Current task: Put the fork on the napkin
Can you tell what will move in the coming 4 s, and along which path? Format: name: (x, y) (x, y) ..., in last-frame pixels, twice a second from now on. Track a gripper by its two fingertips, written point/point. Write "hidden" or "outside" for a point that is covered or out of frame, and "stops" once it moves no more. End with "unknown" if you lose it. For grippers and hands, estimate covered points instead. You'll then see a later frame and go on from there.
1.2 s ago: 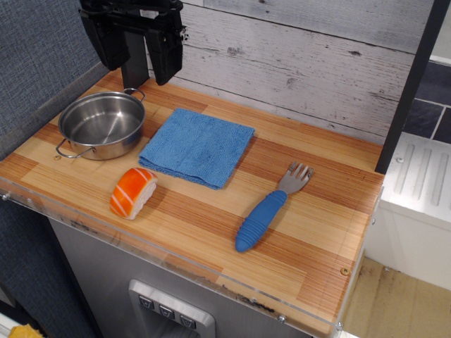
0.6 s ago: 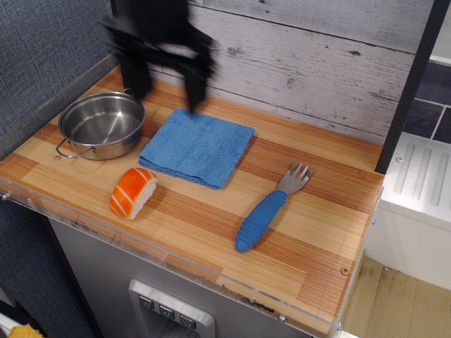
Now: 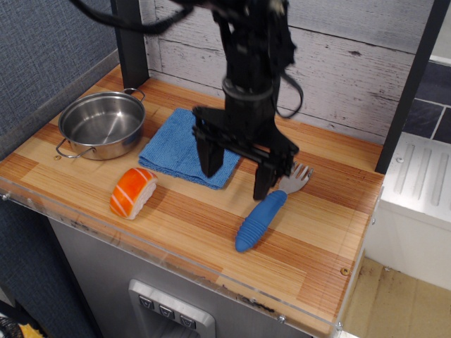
blue-handled fork: (272, 206) (272, 206) (264, 193) (235, 155) (193, 122) (196, 132) (200, 142) (202, 150) (202, 150)
black robot gripper: (210, 175)/(260, 198) (237, 204)/(279, 229) (248, 196)/(277, 213) (225, 159)/(248, 170) (184, 113)/(210, 125) (186, 99)/(219, 114) (189, 86)/(228, 102) (187, 76)/(234, 94) (179, 80)/(230, 99)

